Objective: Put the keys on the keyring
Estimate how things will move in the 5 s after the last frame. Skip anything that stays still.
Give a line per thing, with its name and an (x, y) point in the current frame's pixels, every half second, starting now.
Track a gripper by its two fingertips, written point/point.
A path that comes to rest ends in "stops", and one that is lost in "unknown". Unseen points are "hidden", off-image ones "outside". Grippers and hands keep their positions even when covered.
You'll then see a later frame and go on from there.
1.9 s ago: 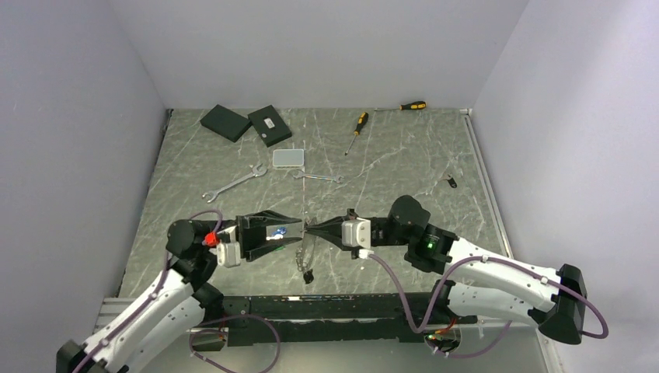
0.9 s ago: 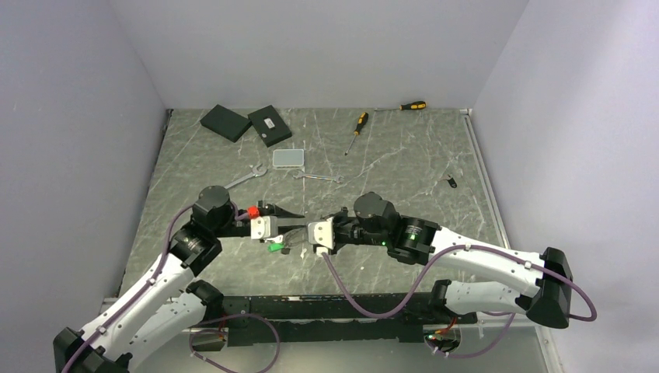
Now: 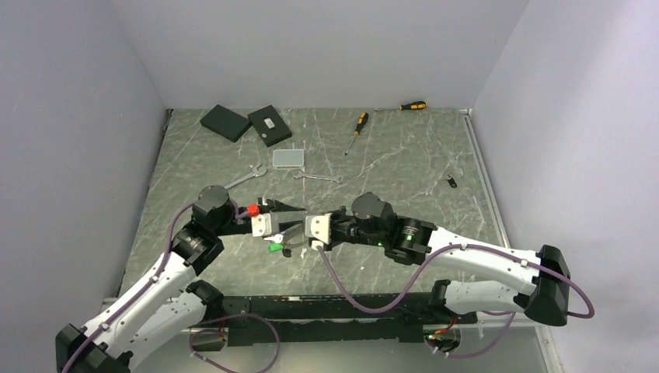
large metal keyring: (295, 233) (300, 227) (304, 221) (308, 220) (311, 219) (311, 218) (307, 219) stops
black-headed key: (286, 251) (286, 246) (285, 241) hidden hidden (285, 235) (286, 234) hidden hidden hidden hidden
robot's left gripper: (305, 211)/(306, 220) (304, 213)/(304, 223) (303, 215)/(304, 219) (305, 218)/(305, 218) (304, 217)/(304, 217) (305, 218)/(305, 218) (306, 219)/(306, 219) (304, 213)/(306, 226) (300, 210)/(299, 223) (307, 220)/(306, 231) (311, 225)/(311, 228)
robot's right gripper: (306, 219)/(306, 219) (307, 211)/(307, 211) (307, 216)/(307, 215) (305, 220)/(305, 219) (316, 221)/(320, 205) (311, 226)/(313, 212) (307, 220)/(307, 217) (308, 220)/(308, 220) stops

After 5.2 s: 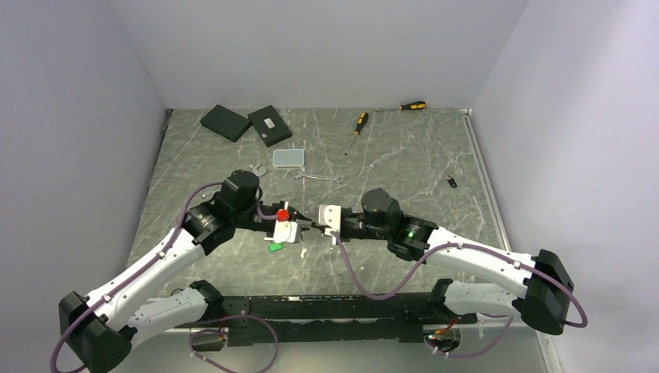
large metal keyring: (307, 224) (307, 224) (307, 222) (307, 219) (307, 218) (309, 221) (311, 221) (316, 223) (319, 229) stops
black-headed key: hidden hidden hidden (285, 229) (292, 229) (295, 229) (295, 229) (298, 231) (300, 240) (296, 245) (296, 246)
robot's left gripper: (311, 221)/(310, 228) (309, 224)/(309, 224) (307, 222)/(307, 222) (307, 217)/(307, 217) (309, 216)/(309, 216) (307, 208)/(307, 208) (296, 191)/(299, 209) (290, 214)/(291, 224) (296, 227)/(295, 236) (301, 230)/(299, 243) (302, 229)/(302, 236)
robot's right gripper: (312, 224)/(312, 224) (312, 224)/(312, 223) (310, 222)/(310, 219) (311, 217)/(311, 217) (311, 216)/(311, 215) (313, 224)/(313, 223) (315, 223)/(315, 223) (326, 224)/(326, 224) (329, 230)/(329, 230) (323, 229)/(323, 229) (322, 225)/(322, 225)

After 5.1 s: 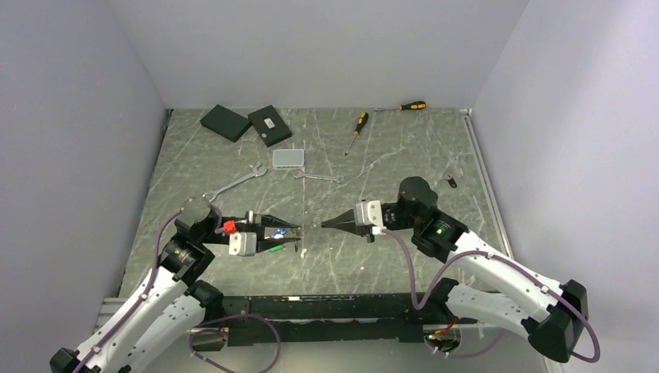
large metal keyring: (315, 227) (315, 220) (315, 212) (315, 210) (314, 214) (314, 220) (313, 224) (312, 223) (312, 221) (311, 217) (310, 211)
black-headed key: (297, 245) (294, 230) (293, 221) (294, 219) (295, 223) (295, 227) (294, 231) (289, 229) (288, 228) (290, 225) (291, 217)
robot's left gripper: (301, 228)/(300, 238) (294, 215)/(296, 229) (293, 200)/(297, 214) (298, 205)/(302, 218) (298, 208)/(300, 214) (294, 213)/(296, 232) (294, 219)/(294, 230) (297, 219)/(297, 225) (297, 222)/(297, 222) (293, 219)/(293, 219) (288, 206)/(288, 206)
robot's right gripper: (322, 223)/(322, 223) (322, 217)/(322, 216) (322, 210)/(322, 210) (322, 209)/(322, 209) (321, 210)/(321, 210) (322, 217)/(322, 217) (317, 225)/(317, 225) (317, 223)/(317, 223) (317, 222)/(317, 222) (315, 220)/(315, 220) (313, 214)/(313, 214)

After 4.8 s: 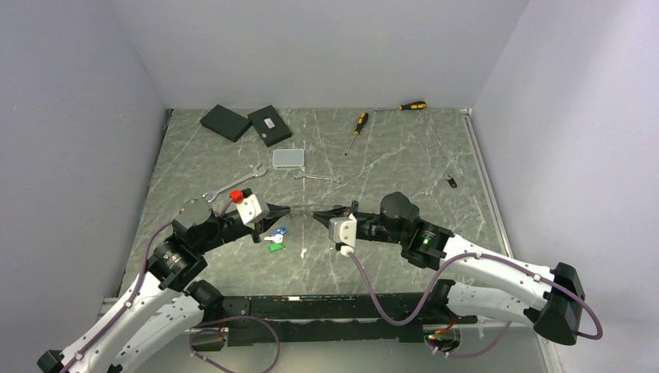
large metal keyring: (310, 211) (311, 210) (311, 226) (312, 231) (314, 239) (316, 241) (318, 235) (324, 215) (329, 204) (329, 208) (328, 210)
black-headed key: (290, 217) (292, 217) (294, 232) (295, 238) (299, 254) (302, 258) (300, 251) (296, 242) (296, 235) stops
robot's left gripper: (288, 207)/(288, 207) (291, 206)/(291, 206) (300, 215)/(300, 215) (299, 215)/(300, 225) (309, 225)/(307, 233) (314, 234)/(310, 247) (320, 236)/(317, 245) (316, 223)/(316, 223) (309, 201)/(309, 201) (306, 210)/(306, 210) (306, 211)/(306, 211)
robot's right gripper: (314, 215)/(314, 215) (314, 215)/(314, 215) (316, 228)/(316, 228) (318, 230)/(318, 229) (317, 239)/(317, 239) (320, 243)/(320, 243) (316, 238)/(316, 237) (320, 224)/(328, 187) (344, 212)/(355, 182) (346, 210)/(351, 196) (344, 213)/(346, 205)

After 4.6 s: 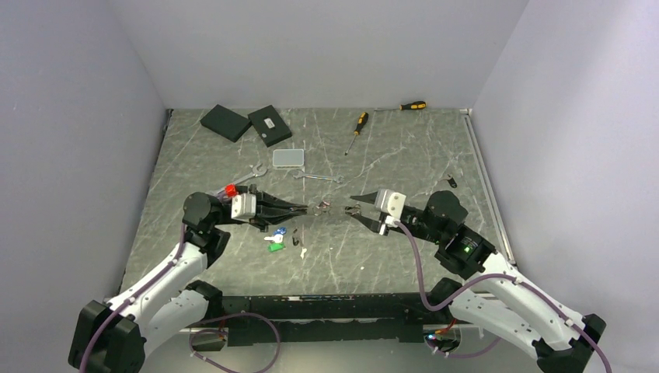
black-headed key: (295, 237) (294, 231) (293, 228) (294, 232) (294, 234) (292, 230) (294, 219) (298, 223) stops
robot's right gripper: (346, 211)/(350, 197) (344, 213)/(346, 204) (344, 210)/(348, 194) (334, 211)/(335, 202) (330, 218)/(330, 208) (324, 222)/(324, 209) (327, 224)/(328, 209) (320, 224)/(322, 210) (319, 216)/(322, 200) (318, 216)/(320, 202) (316, 219)/(318, 206)

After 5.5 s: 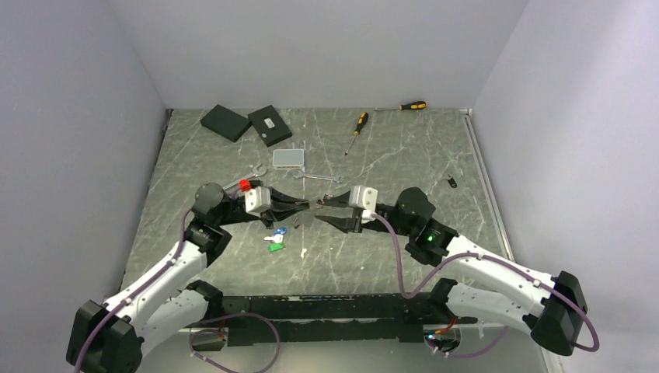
large metal keyring: (323, 203) (322, 200) (320, 197) (318, 195) (318, 194) (317, 200) (317, 211) (315, 217) (314, 223) stops
black-headed key: (297, 224) (294, 218) (290, 216) (287, 215) (288, 216) (290, 229) (297, 250) (307, 261) (317, 273) (314, 263) (310, 263)
robot's left gripper: (309, 205)/(309, 205) (308, 203)/(308, 203) (306, 201)/(306, 201) (305, 200)/(305, 200) (305, 202)/(305, 202) (302, 205)/(303, 209) (305, 223)/(303, 232) (309, 227)/(307, 234) (315, 216)/(315, 219) stops
robot's right gripper: (315, 214)/(318, 202) (315, 208)/(318, 199) (314, 205)/(318, 196) (314, 201)/(318, 193) (315, 195)/(316, 195) (314, 200)/(314, 200) (318, 214)/(318, 214) (318, 214)/(318, 214) (317, 216)/(318, 216) stops

